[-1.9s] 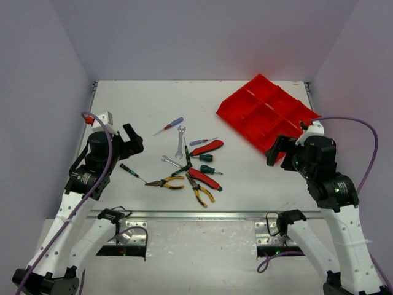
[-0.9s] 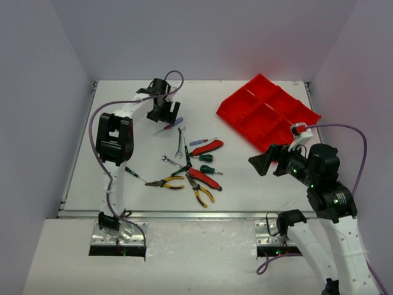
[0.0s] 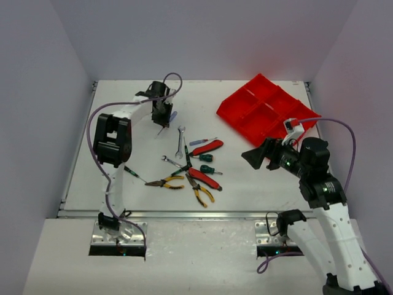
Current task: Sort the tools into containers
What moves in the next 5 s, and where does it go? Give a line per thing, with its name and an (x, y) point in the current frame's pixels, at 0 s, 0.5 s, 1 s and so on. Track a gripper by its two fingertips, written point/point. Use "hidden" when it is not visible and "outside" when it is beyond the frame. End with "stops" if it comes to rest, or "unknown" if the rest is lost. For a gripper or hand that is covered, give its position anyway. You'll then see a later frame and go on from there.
large blue-handled screwdriver: (167, 123) (195, 116) (200, 120) (203, 120) (227, 108) (257, 70) (263, 81) (261, 89) stops
robot's left gripper: (166, 125)/(168, 125) (193, 119)/(195, 120) (202, 126)/(203, 127) (193, 121)/(204, 124) (154, 128)/(174, 130) (142, 153)/(163, 156) (144, 151)/(165, 154) (145, 151)/(165, 153) (149, 153)/(170, 154) (170, 122)/(187, 130) (191, 131)/(195, 135)
robot's right gripper: (243, 153)/(259, 151) (212, 120)/(222, 123) (193, 112)/(199, 113) (195, 112)/(197, 113) (232, 99)/(234, 101) (263, 55)/(266, 56) (266, 68)/(268, 69) (258, 72)/(273, 76) (265, 59)/(285, 67) (250, 119)/(267, 125) (250, 124)/(268, 126)

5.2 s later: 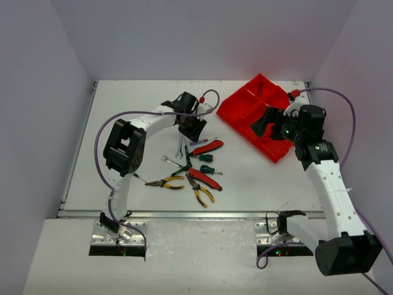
small blue-handled screwdriver: (202, 141) (201, 139) (201, 131) (212, 111) (221, 114) (236, 108) (263, 83) (260, 90) stops
robot's left gripper: (193, 136)/(197, 140) (194, 141)/(197, 144) (191, 141)/(192, 141) (213, 121)/(214, 121) (221, 132)/(221, 132) (194, 124)/(212, 124) (154, 146)/(175, 149) (146, 153)/(168, 156) (150, 147)/(172, 149) (171, 148)/(188, 144) (182, 150)/(190, 147)
robot's right gripper: (251, 125)/(269, 127) (252, 126)/(270, 127) (251, 126)/(269, 128) (224, 116)/(235, 118) (217, 121)/(219, 121) (235, 99)/(236, 100) (265, 78)/(266, 78) (255, 82)/(271, 83) (254, 83)/(276, 88) (249, 145)/(269, 149) (246, 148)/(265, 152)

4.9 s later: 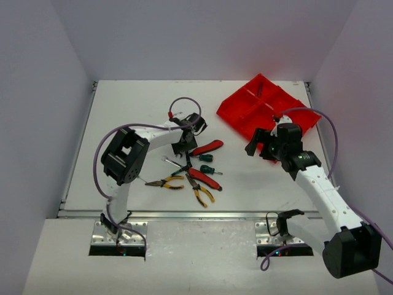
black-green precision screwdriver: (187, 154) (187, 154) (194, 154) (207, 154) (210, 153) (240, 124) (279, 98) (283, 100) (276, 101) stops
robot's left gripper: (180, 151)/(189, 149) (185, 149)/(187, 149) (187, 150)/(188, 150) (209, 151)/(209, 151) (213, 149)/(214, 149) (188, 137)/(205, 139) (149, 141)/(172, 143) (143, 149)/(166, 152) (168, 151)/(188, 157) (170, 151)/(191, 149) (138, 157)/(155, 143)
robot's right gripper: (246, 148)/(265, 152) (245, 149)/(264, 152) (228, 148)/(241, 150) (213, 140)/(221, 142) (209, 142)/(209, 142) (227, 128)/(227, 128) (291, 81)/(291, 81) (284, 87)/(293, 91) (270, 82)/(287, 91) (243, 125)/(260, 129) (245, 131)/(263, 133)

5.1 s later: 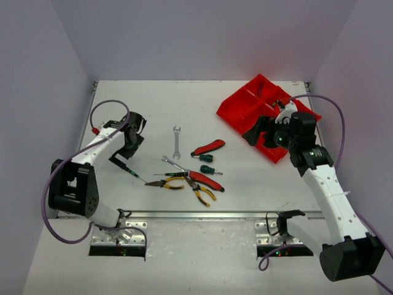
black-green precision screwdriver: (132, 173) (136, 169) (141, 165) (168, 161) (207, 155) (209, 155) (220, 148) (271, 102) (284, 97) (282, 99) (280, 102)
robot's left gripper: (122, 165)/(136, 149) (126, 172)/(132, 164) (133, 167)/(133, 166) (189, 144)/(190, 144) (210, 149)/(210, 150) (212, 146)/(212, 147) (197, 131)/(212, 136) (155, 137)/(176, 140) (149, 148)/(171, 152) (150, 148)/(171, 153) (151, 157)/(173, 156)
robot's right gripper: (243, 134)/(261, 135) (242, 136)/(260, 136) (234, 137)/(247, 136) (211, 134)/(219, 136) (207, 136)/(212, 137) (207, 138)/(208, 138) (218, 131)/(219, 131) (293, 70)/(295, 71) (293, 81)/(295, 82) (281, 83)/(299, 91) (244, 94)/(266, 99)

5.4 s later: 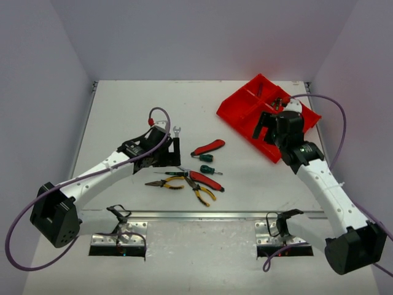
black-green precision screwdriver: (173, 174) (173, 174) (173, 174) (168, 175) (170, 180) (182, 172) (203, 160) (216, 151) (255, 118) (282, 101) (287, 98)
yellow-handled needle-nose pliers: (166, 183) (166, 183) (166, 183) (165, 184) (171, 191) stops
robot's left gripper: (157, 161)/(179, 162) (169, 162)/(187, 168) (177, 168)/(187, 175) (179, 171)/(184, 174) (180, 170)/(181, 171) (184, 150)/(186, 150) (207, 135)/(209, 135) (216, 132)/(218, 132) (172, 113)/(194, 107) (139, 147)/(162, 147) (133, 152)/(156, 152)
robot's right gripper: (255, 128)/(277, 133) (254, 131)/(276, 134) (254, 137)/(276, 139) (254, 137)/(276, 139) (254, 138)/(275, 139) (244, 141)/(263, 141) (219, 152)/(226, 151) (209, 150)/(209, 150) (239, 117)/(240, 117) (286, 94)/(287, 95) (287, 97)/(289, 97)

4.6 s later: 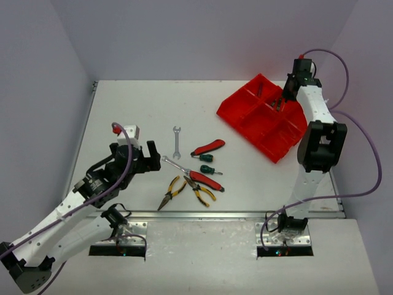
black-green precision screwdriver: (286, 98) (287, 98) (289, 98) (299, 101) (312, 106) (316, 110) (311, 106) (298, 92) (287, 89) (278, 101) (278, 102)
robot's right gripper: (286, 97)/(288, 97) (287, 97)/(289, 97) (288, 97)/(289, 97) (302, 103)/(303, 103) (313, 106)/(315, 107) (317, 110)/(318, 110) (310, 106)/(311, 107) (300, 85)/(301, 86) (283, 81)/(284, 81) (277, 96)/(286, 99) (276, 79)/(294, 84)

